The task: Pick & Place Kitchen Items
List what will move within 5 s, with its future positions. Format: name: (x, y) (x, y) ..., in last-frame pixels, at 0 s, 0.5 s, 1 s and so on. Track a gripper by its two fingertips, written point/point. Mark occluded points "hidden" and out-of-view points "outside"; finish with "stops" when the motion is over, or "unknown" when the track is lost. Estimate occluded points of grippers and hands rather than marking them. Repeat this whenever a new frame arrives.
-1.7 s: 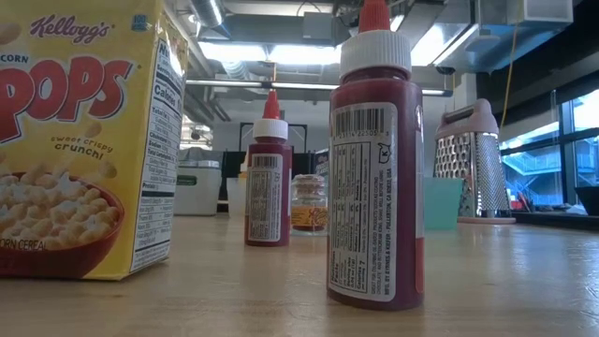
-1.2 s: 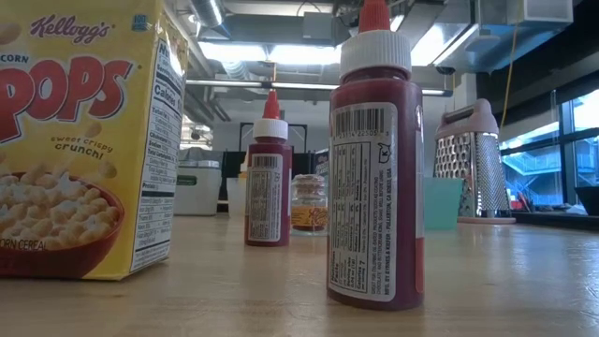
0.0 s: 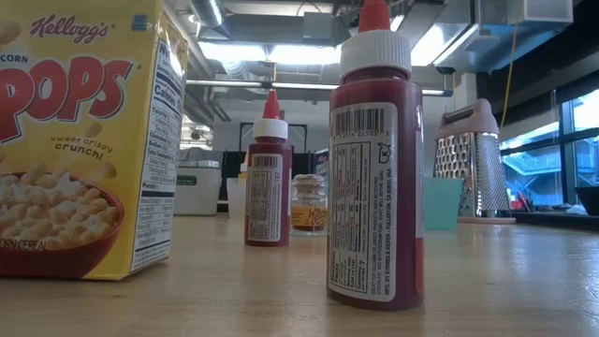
white container with green label: (197, 190) (197, 190) (197, 190) (197, 190) (197, 190) (197, 190) (197, 190) (195, 190) (189, 190) (181, 190) (175, 190)

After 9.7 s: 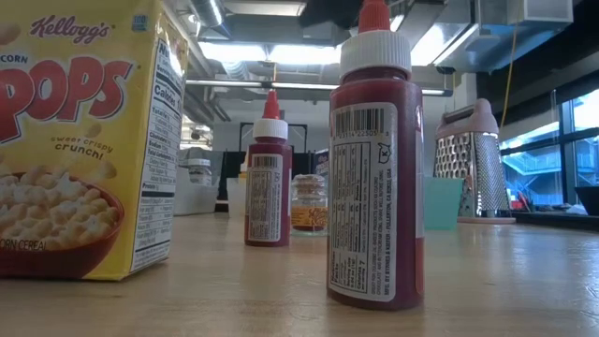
red squeeze bottle: (269, 178) (269, 178) (269, 178) (269, 178) (269, 178) (269, 178) (269, 178) (275, 176) (284, 173) hidden hidden
black robot gripper: (303, 24)/(316, 21) (278, 68)/(284, 49) (270, 102)/(267, 80) (272, 121)/(265, 109) (286, 145)/(277, 132) (272, 160)/(272, 152) (261, 173)/(267, 170) (271, 179)/(275, 177) (280, 177)/(284, 175) outside outside

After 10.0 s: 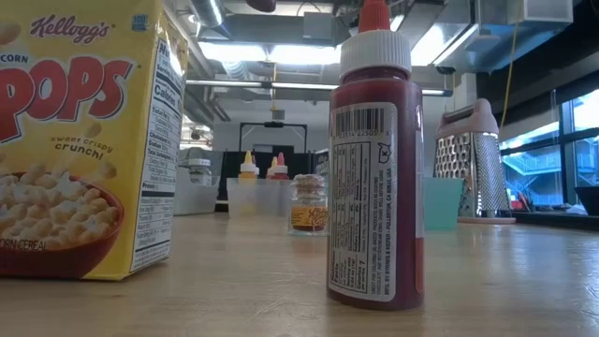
red squeeze bottle: (261, 1) hidden hidden hidden (248, 79) (262, 120) (266, 145) (261, 154) (257, 163) (254, 173) (249, 179)
black robot gripper: outside outside outside outside (254, 55)/(241, 59) (268, 98)/(255, 100) (274, 123)/(261, 125) (268, 132)/(256, 133) (263, 141)/(250, 143) (261, 152)/(249, 153) (257, 156)/(245, 157)

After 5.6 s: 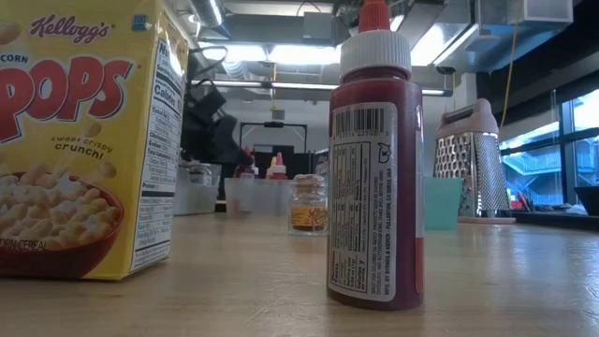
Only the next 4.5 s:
black robot gripper: (253, 161)/(241, 162) (254, 161)/(238, 160) (256, 152)/(238, 153) (258, 148)/(240, 150) (255, 104)/(238, 107) outside outside outside outside outside

